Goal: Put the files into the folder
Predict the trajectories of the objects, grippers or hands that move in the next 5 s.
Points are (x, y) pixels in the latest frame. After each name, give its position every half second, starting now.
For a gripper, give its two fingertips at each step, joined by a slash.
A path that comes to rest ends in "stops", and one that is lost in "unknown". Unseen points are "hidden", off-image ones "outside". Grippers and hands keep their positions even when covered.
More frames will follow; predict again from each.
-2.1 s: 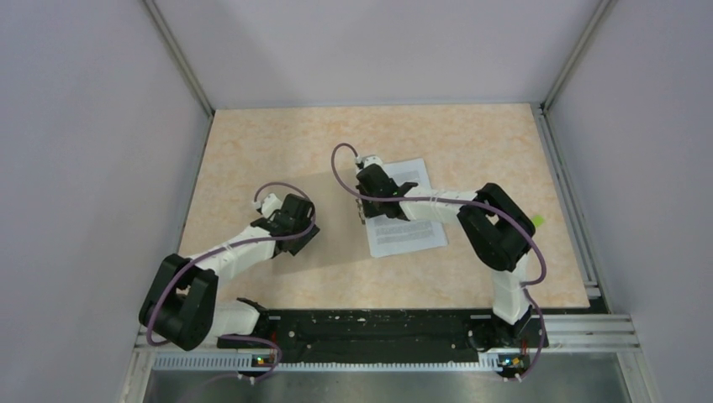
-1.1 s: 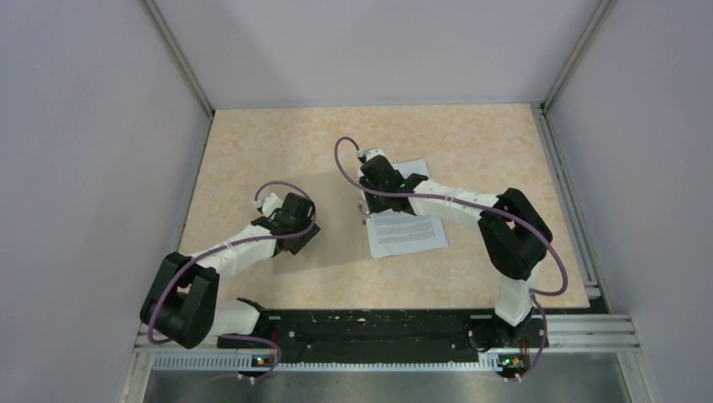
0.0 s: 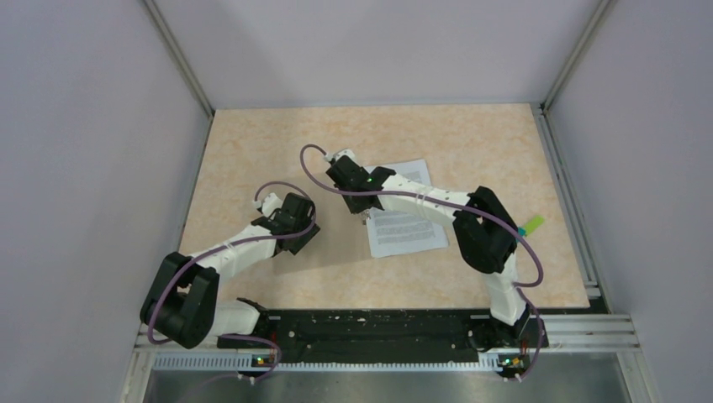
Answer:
tan folder with metal clip: (363, 213) (364, 213) (365, 213) (366, 213) (368, 213) (369, 214) (371, 214) (372, 213) (374, 217) (379, 226) (380, 228)
printed white paper sheets: (401, 207) (402, 208) (403, 208) (404, 209) (406, 211) (410, 213) (412, 214) (415, 214) (419, 219) (425, 227) (427, 229)
robot's left gripper: (303, 243)/(315, 231) (303, 242)/(315, 230) (304, 241)/(316, 228) (304, 241)/(316, 228) (306, 238)/(316, 226) (307, 236)/(316, 224) (308, 234)/(316, 221) (310, 232)/(318, 219) (298, 234)/(311, 224) (298, 224)/(314, 220) (296, 225)/(311, 219)
robot's right gripper: (357, 205)/(359, 204) (357, 207)/(359, 206) (358, 207)/(360, 205) (358, 207)/(361, 205) (364, 212)/(364, 212) (369, 217)/(369, 216) (371, 216)/(371, 215) (374, 213)/(375, 213) (379, 208)/(379, 208) stops

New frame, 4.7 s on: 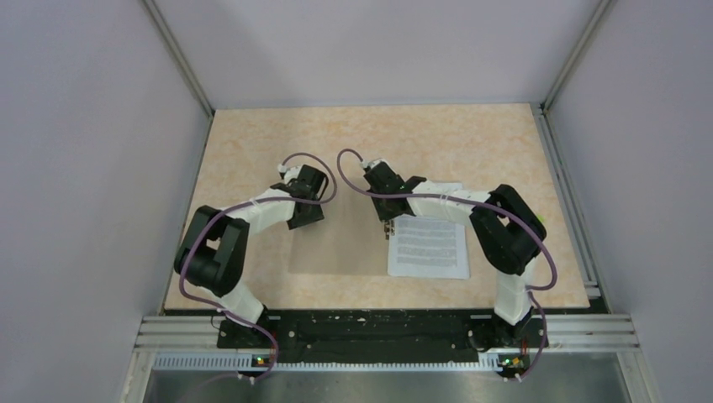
tan folder with metal clip: (380, 228) (379, 228) (372, 230) (369, 230) (367, 224) stops
printed white paper sheets: (427, 229) (425, 229) (419, 229) (415, 228) (411, 218) (408, 212) stops
robot's left gripper: (298, 225)/(313, 219) (294, 227)/(309, 218) (284, 233)/(297, 223) (281, 237)/(294, 226) (280, 239)/(292, 228) (280, 238)/(295, 226) (282, 234)/(298, 222) (284, 245)/(298, 233) stops
robot's right gripper: (385, 214)/(385, 214) (376, 210)/(380, 208) (372, 214)/(390, 207) (366, 222)/(383, 218) (365, 215)/(376, 213) (358, 209)/(375, 204) (360, 203)/(373, 198) (365, 208)/(369, 206) (364, 210)/(367, 208) (363, 210)/(365, 209) (365, 215)/(366, 214)

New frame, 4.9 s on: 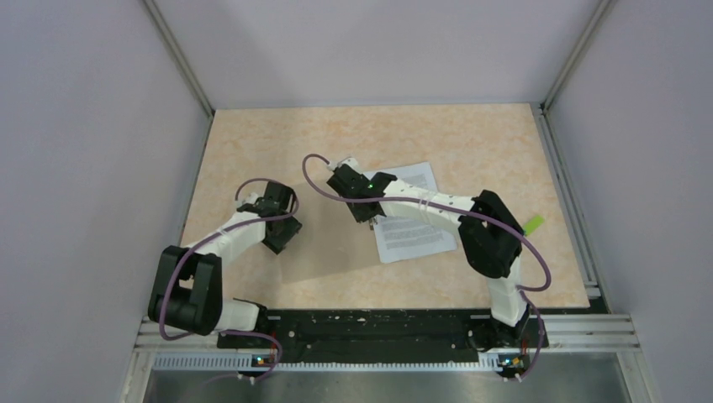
robot's right gripper: (365, 213)/(366, 213) (366, 217)/(367, 216) (371, 221)/(372, 221) (373, 224)/(373, 224) (379, 224)/(379, 224) (377, 224)/(378, 224) (369, 194)/(372, 192) (360, 200)/(363, 198) (363, 202)/(365, 201) (365, 207)/(366, 207) (367, 212)/(368, 212)

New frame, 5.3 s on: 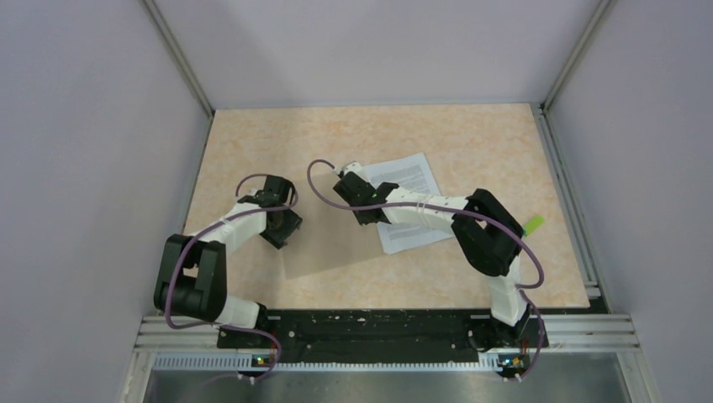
robot's left gripper: (285, 243)/(296, 229) (285, 243)/(296, 229) (285, 243)/(296, 229) (285, 243)/(296, 229) (285, 243)/(297, 229) (285, 243)/(297, 229) (285, 243)/(297, 229) (283, 241)/(297, 227) (275, 223)/(297, 207) (271, 231)/(295, 215) (271, 234)/(295, 219)

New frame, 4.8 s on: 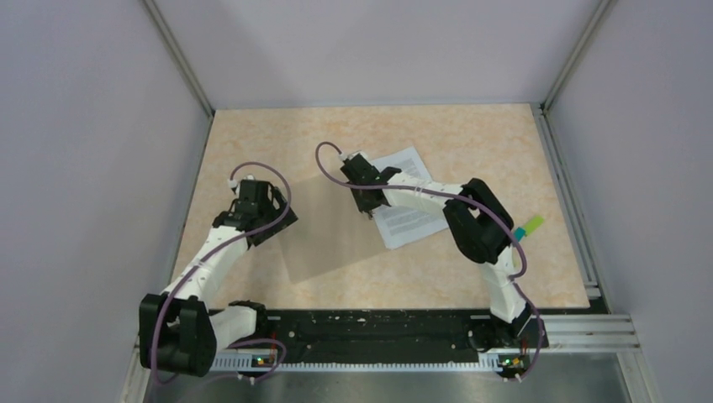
tan folder with metal clip: (365, 212) (364, 210) (367, 209) (369, 209) (371, 210) (367, 208) (358, 206) (364, 207) (373, 209) (381, 207) (386, 209)
printed white paper sheets: (403, 197) (403, 196) (409, 197) (412, 198) (414, 199) (411, 203) (402, 209) (391, 216) stops
robot's left gripper: (270, 234)/(294, 218) (270, 235)/(293, 219) (269, 231)/(292, 213) (282, 226)/(302, 207) (275, 223)/(295, 203) (291, 226)/(307, 205) (295, 203)/(310, 185) (306, 192)/(323, 177) (331, 184)/(350, 175) (362, 178)/(381, 171) (380, 183)/(396, 174)
robot's right gripper: (366, 206)/(367, 206) (367, 204)/(368, 204) (373, 203)/(374, 203) (376, 203)/(376, 203) (378, 202)/(378, 202) (379, 202)/(379, 202) (363, 208)/(364, 208) (342, 210)/(354, 212) (377, 181)/(395, 185) (413, 174)/(435, 179) (429, 176)/(453, 181)

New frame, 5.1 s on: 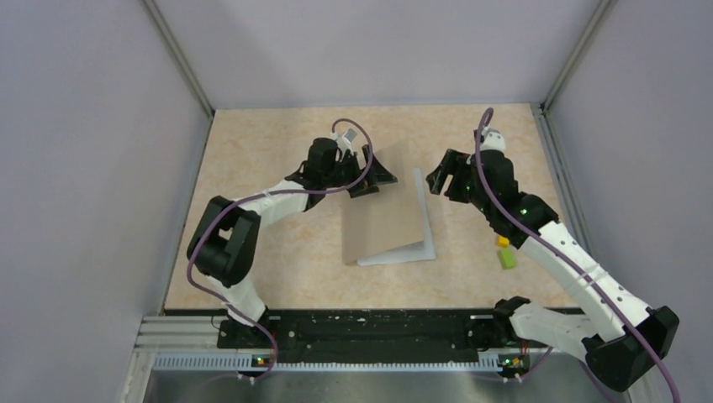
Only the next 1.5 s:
robot's left gripper: (379, 188)/(396, 179) (373, 208)/(392, 198) (346, 180)/(372, 175) (317, 172)/(348, 170)
robot's right gripper: (429, 176)/(453, 181) (425, 178)/(453, 183) (420, 175)/(450, 180) (409, 169)/(439, 173)

